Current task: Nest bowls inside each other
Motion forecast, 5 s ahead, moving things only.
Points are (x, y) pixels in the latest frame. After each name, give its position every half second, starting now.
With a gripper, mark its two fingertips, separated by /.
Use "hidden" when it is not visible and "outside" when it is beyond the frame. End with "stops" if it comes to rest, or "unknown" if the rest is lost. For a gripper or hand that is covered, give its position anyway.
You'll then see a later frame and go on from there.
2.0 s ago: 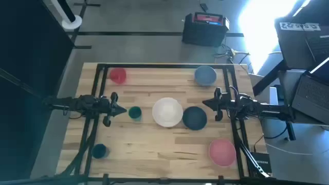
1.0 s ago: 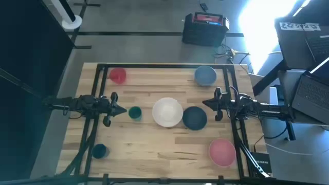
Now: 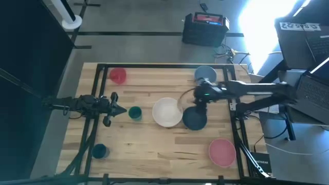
dark blue bowl: (195, 118) (195, 118) (195, 117) (181, 110) (170, 107) (168, 111) stops
light blue bowl: (206, 76) (206, 76) (206, 76) (206, 76) (206, 76) (206, 76) (206, 76) (206, 76) (189, 84) (173, 91) (167, 109)
robot's right gripper: (193, 103)/(194, 98) (195, 110)/(196, 104) (199, 111)/(200, 108) (194, 103)/(194, 103) (169, 97)/(169, 97) (166, 103)/(167, 98) (191, 75)/(195, 69) (194, 83)/(198, 79) (195, 85)/(195, 85) (170, 104)/(170, 104) (169, 121)/(169, 121)

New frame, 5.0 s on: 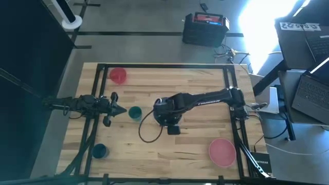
pink bowl: (222, 153) (222, 153) (222, 153) (222, 153) (222, 153) (218, 153) (198, 150) (175, 123) (168, 110) stops
robot's right gripper: (169, 121)/(169, 121) (170, 122)/(170, 118) (200, 133)/(200, 127) (223, 147)/(223, 141) (223, 146)/(223, 140) (222, 146)/(222, 141) (191, 132)/(191, 132) (169, 104)/(169, 104) (173, 98)/(173, 98) (170, 105)/(172, 102) (170, 98)/(172, 91)

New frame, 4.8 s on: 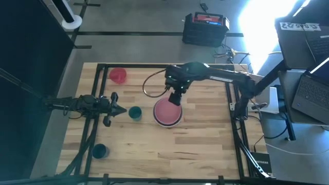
small red bowl: (118, 76) (118, 76) (118, 76) (118, 76) (118, 76) (117, 75) (118, 77) (118, 78) (118, 78) (122, 80) (140, 89)
robot's left gripper: (126, 111)/(126, 111) (125, 108)/(125, 108) (119, 85)/(120, 87) (116, 82)/(120, 85) (119, 78)/(122, 82) (120, 80)/(123, 84) (126, 82)/(126, 83) (119, 76)/(120, 77) (122, 80)/(124, 83) (123, 85)/(124, 86) (138, 87)/(139, 87)
robot's right gripper: (170, 101)/(172, 95) (174, 95)/(177, 88) (188, 91)/(191, 83) (204, 86)/(208, 78) (210, 90)/(215, 84) (209, 91)/(214, 85) (211, 92)/(215, 85) (211, 94)/(215, 87) stops

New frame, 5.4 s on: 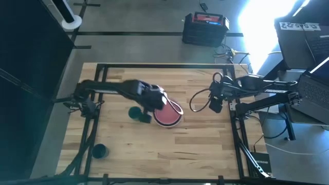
small red bowl: (154, 96) (168, 107) stops
dark blue cup: (100, 151) (100, 151) (100, 151) (100, 151) (100, 151) (100, 151) (101, 151) (112, 136) (129, 113) (134, 110) (136, 112)
robot's left gripper: (154, 107)/(154, 108) (163, 116)/(163, 117) (163, 112)/(162, 117) (132, 128)/(132, 134) (99, 137)/(98, 142) (102, 140)/(101, 144) (104, 143)/(103, 147) (112, 137)/(112, 137) (127, 99)/(127, 99) (132, 103)/(132, 103) (133, 106)/(133, 106)
robot's right gripper: (209, 100)/(212, 92) (212, 98)/(215, 91) (212, 97)/(216, 90) (210, 96)/(213, 89) (209, 96)/(212, 88) (209, 96)/(212, 89) (209, 96)/(212, 89) (209, 95)/(212, 87) stops

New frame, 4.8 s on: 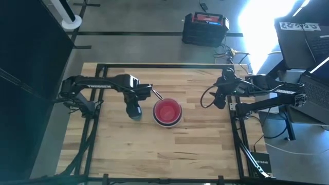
robot's left gripper: (133, 105)/(133, 105) (136, 104)/(136, 104) (138, 102)/(138, 102) (137, 101)/(137, 104) (128, 101)/(128, 101) (116, 92)/(116, 92) (111, 91)/(111, 91) (113, 101)/(113, 101) (112, 103)/(112, 103) stops
robot's right gripper: (209, 93)/(213, 86) (209, 93)/(213, 86) (209, 93)/(213, 86) (209, 93)/(213, 86) (213, 96)/(214, 94) (225, 81)/(225, 81) (225, 84)/(225, 84) (218, 104)/(218, 104) (211, 106)/(211, 106) (207, 103)/(207, 103) (203, 106)/(203, 106)

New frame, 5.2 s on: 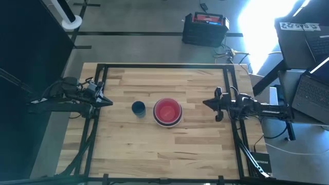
robot's left gripper: (113, 103)/(113, 103) (113, 101)/(113, 101) (117, 100)/(117, 100) (123, 103)/(123, 103) (127, 106)/(127, 106) stops

